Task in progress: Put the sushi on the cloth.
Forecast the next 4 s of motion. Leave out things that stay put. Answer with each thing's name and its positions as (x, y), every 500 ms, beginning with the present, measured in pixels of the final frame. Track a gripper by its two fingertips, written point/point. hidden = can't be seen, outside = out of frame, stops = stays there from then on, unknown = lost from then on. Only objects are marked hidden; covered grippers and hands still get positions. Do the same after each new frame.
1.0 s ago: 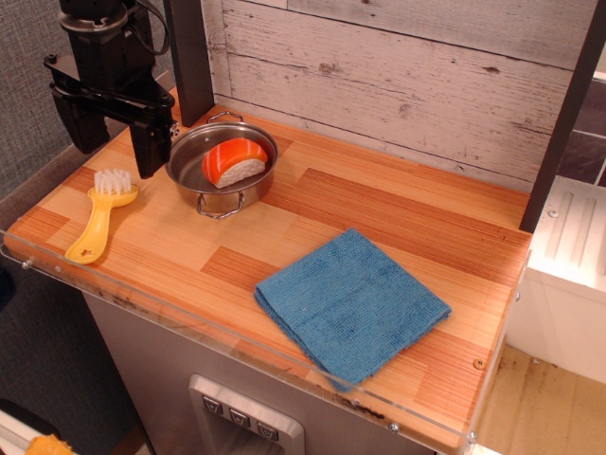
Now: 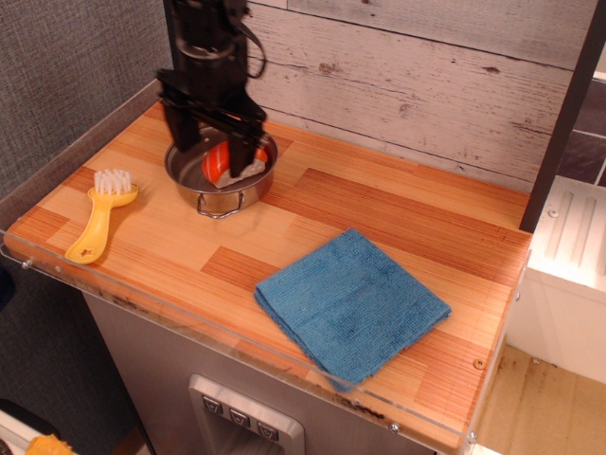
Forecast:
orange salmon sushi: (234, 162) (232, 163) (213, 122) (280, 143) (312, 243) (323, 295) (326, 304) stops
black robot gripper: (187, 150)/(238, 175) (206, 166)/(248, 185) (190, 126)/(233, 144) (257, 150)/(303, 169) (289, 246)/(334, 277) (295, 268)/(347, 304) (292, 270)/(351, 315) (241, 223)/(302, 258) (211, 195)/(272, 225)

